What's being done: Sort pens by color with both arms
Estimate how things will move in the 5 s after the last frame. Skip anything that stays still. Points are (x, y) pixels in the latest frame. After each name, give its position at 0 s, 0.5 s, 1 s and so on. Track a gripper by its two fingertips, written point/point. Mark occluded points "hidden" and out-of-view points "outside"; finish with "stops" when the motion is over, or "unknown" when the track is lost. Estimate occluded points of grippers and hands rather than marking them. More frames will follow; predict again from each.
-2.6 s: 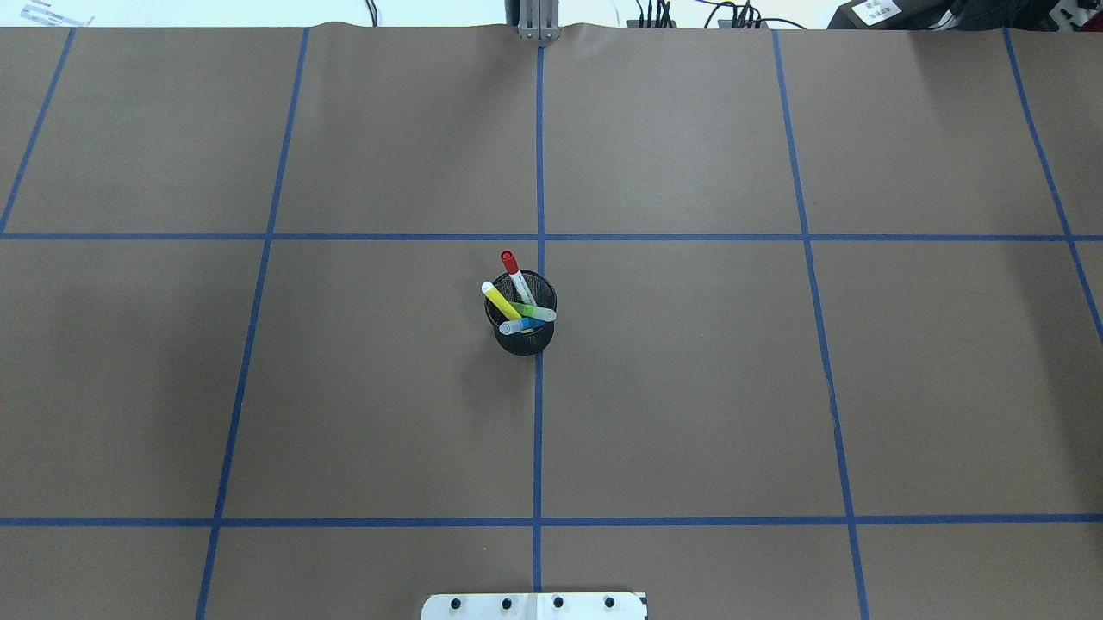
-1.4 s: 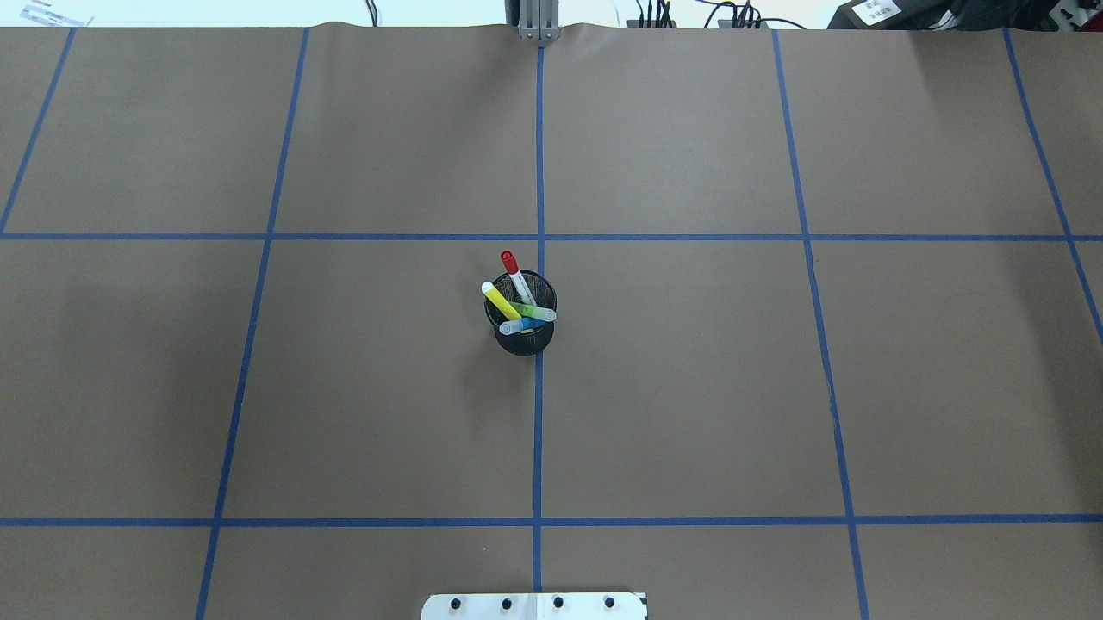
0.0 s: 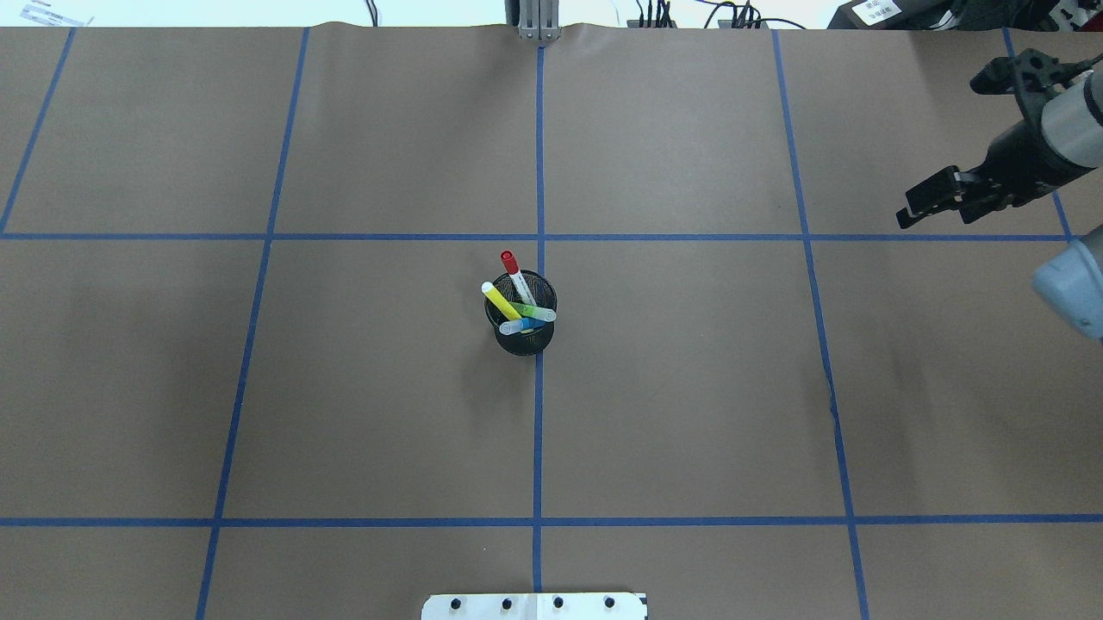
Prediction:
robot's right gripper: (898, 222)/(957, 217) (777, 232)/(843, 228) (688, 262)/(758, 261) (616, 286)/(690, 285) (549, 317)/(624, 316) (491, 325)/(565, 325) (465, 331)/(537, 330) (472, 336)/(536, 334) (476, 333)/(528, 331) (483, 332)/(526, 331) (486, 329)/(527, 328)

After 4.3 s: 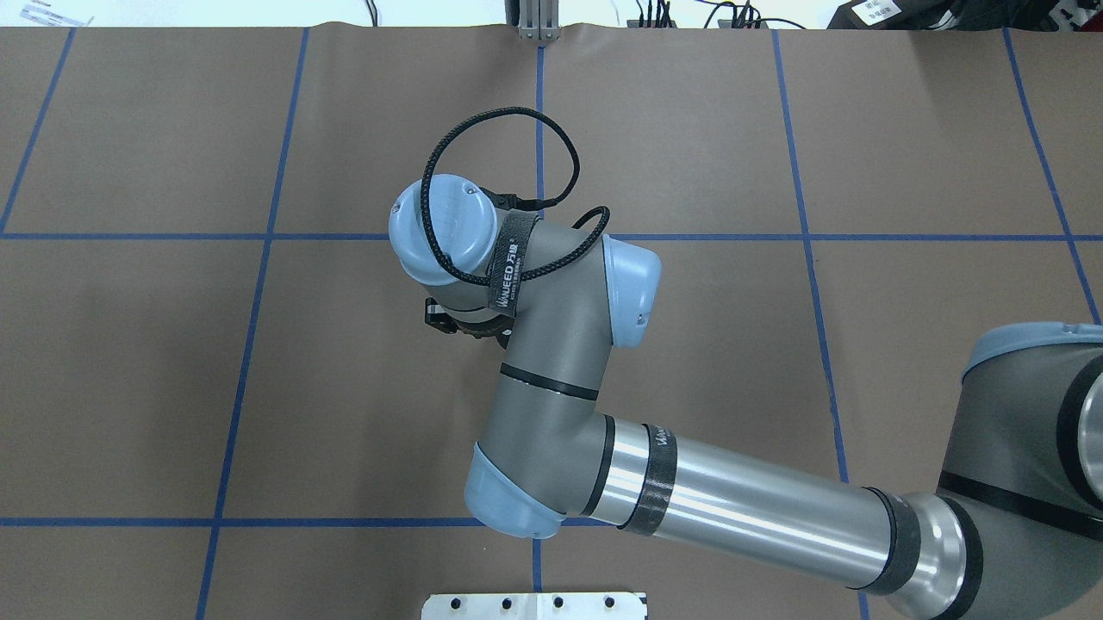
blue highlighter pen: hidden hidden hidden hidden hidden hidden hidden hidden hidden (536, 288) (550, 247)
robot's right gripper: (478, 332)/(527, 331) (488, 332)/(529, 331) (486, 328)/(526, 326) (494, 330)/(529, 328) (496, 330)/(526, 329) (500, 331)/(524, 330) (504, 331)/(519, 330) (505, 330)/(518, 329) (517, 319)/(530, 318) (532, 299)/(547, 298) (541, 251)/(557, 251)

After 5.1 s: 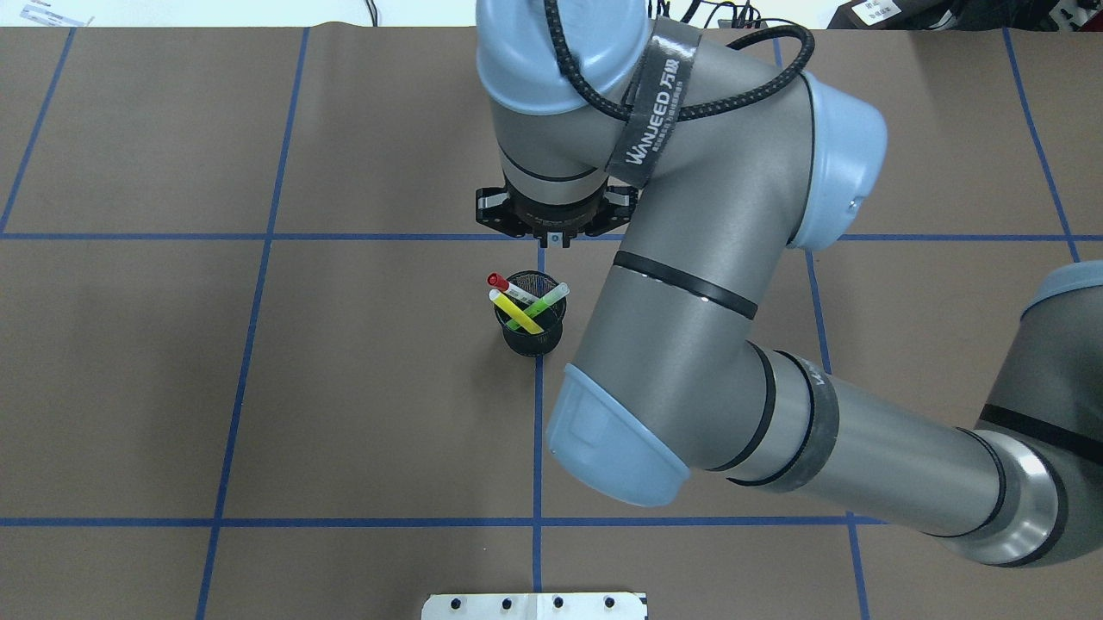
blue highlighter pen: (553, 238) hidden hidden hidden (576, 225) (567, 230) (557, 230) stops
robot's left gripper: outside outside outside outside outside outside outside outside (91, 92)/(167, 78) (320, 184)/(392, 158) (424, 264)/(492, 239)
robot's right gripper: (545, 242)/(561, 242) (586, 216)/(600, 215) (593, 218)/(606, 217) (574, 221)/(586, 220) (576, 222)/(588, 221) (577, 223)/(595, 222) (562, 229)/(624, 222) (600, 245)/(665, 237) (679, 252)/(746, 240) (763, 261)/(829, 242) (840, 256)/(903, 233)

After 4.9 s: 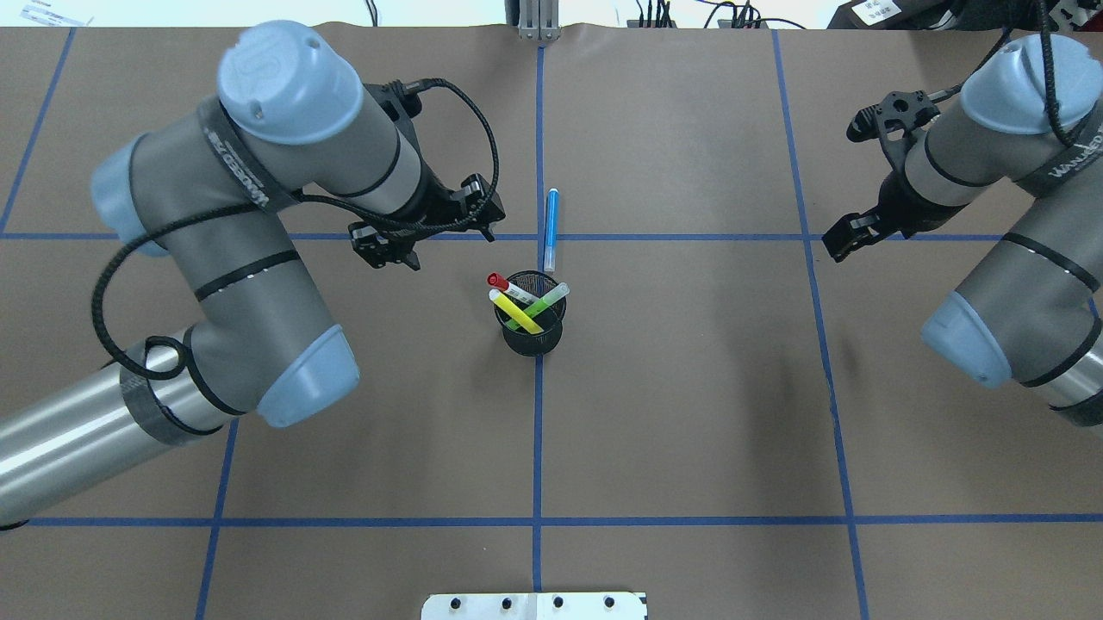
white marker with red cap: (519, 293) (519, 293) (519, 293) (521, 294) (520, 279) (507, 202) (493, 125) hidden hidden hidden (517, 224)
robot's left gripper: (416, 257)/(485, 232) (462, 282)/(515, 263) (494, 278)/(510, 272) (498, 284)/(511, 279) (501, 272)/(514, 267) (480, 193)/(494, 188) (474, 117)/(487, 112) (503, 143)/(514, 137) (500, 178)/(511, 173) (492, 185)/(503, 180) (486, 185)/(519, 173)
robot's right gripper: (833, 256)/(897, 234) (871, 257)/(933, 234) (875, 257)/(937, 233) (878, 255)/(941, 232) stops

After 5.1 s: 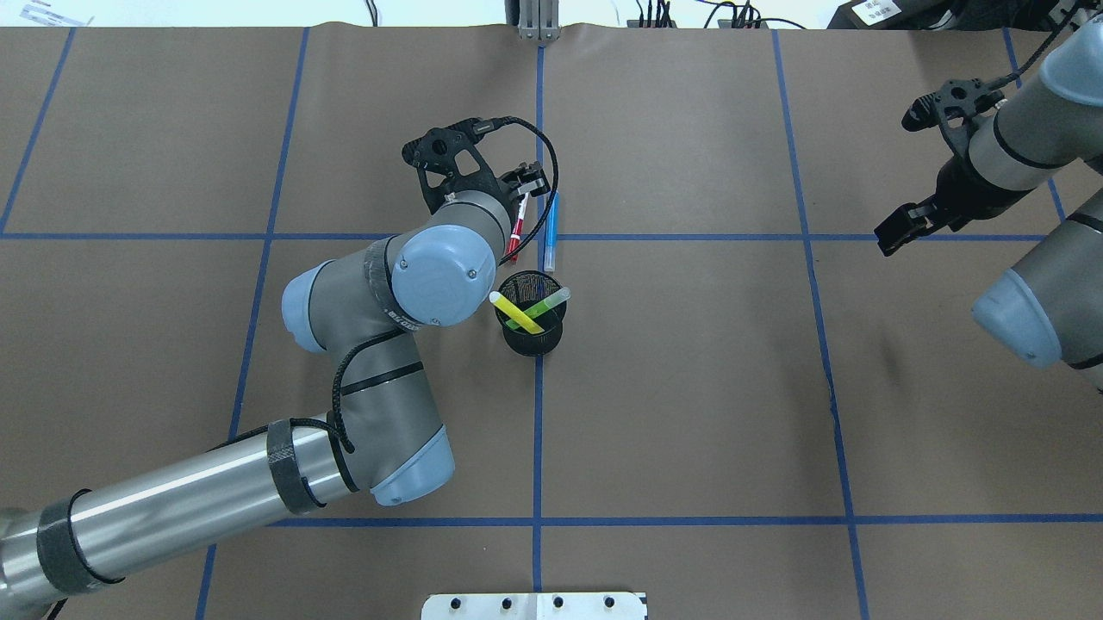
robot's left gripper: (486, 184)/(524, 170) (417, 165)/(490, 151) (243, 153)/(322, 157) (83, 134)/(160, 151) (17, 122)/(89, 145) (7, 121)/(78, 145) stops
robot's right gripper: (883, 249)/(945, 226) (844, 230)/(908, 212) (772, 211)/(840, 203) (654, 256)/(722, 257) (555, 296)/(622, 297) (524, 298)/(585, 302) (526, 299)/(570, 303) (536, 291)/(568, 294) stops

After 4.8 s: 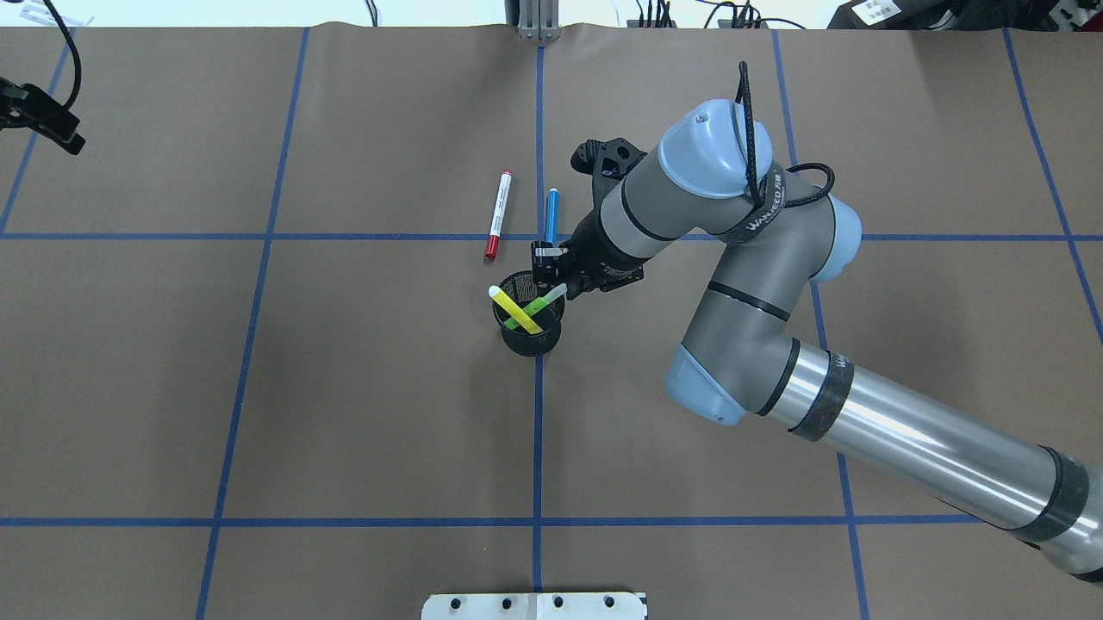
green highlighter pen: (536, 307) (534, 305) (531, 303) (531, 286) (523, 244) (519, 208) (514, 171) (512, 150) hidden hidden hidden
robot's right gripper: (539, 291)/(567, 294) (544, 292)/(561, 294) (545, 291)/(556, 292) (546, 271)/(558, 273) (540, 227)/(553, 229) (536, 174)/(550, 177) (527, 147)/(540, 149) (496, 162)/(509, 164) (482, 178)/(494, 180) (474, 184)/(486, 185) (466, 191)/(478, 192)

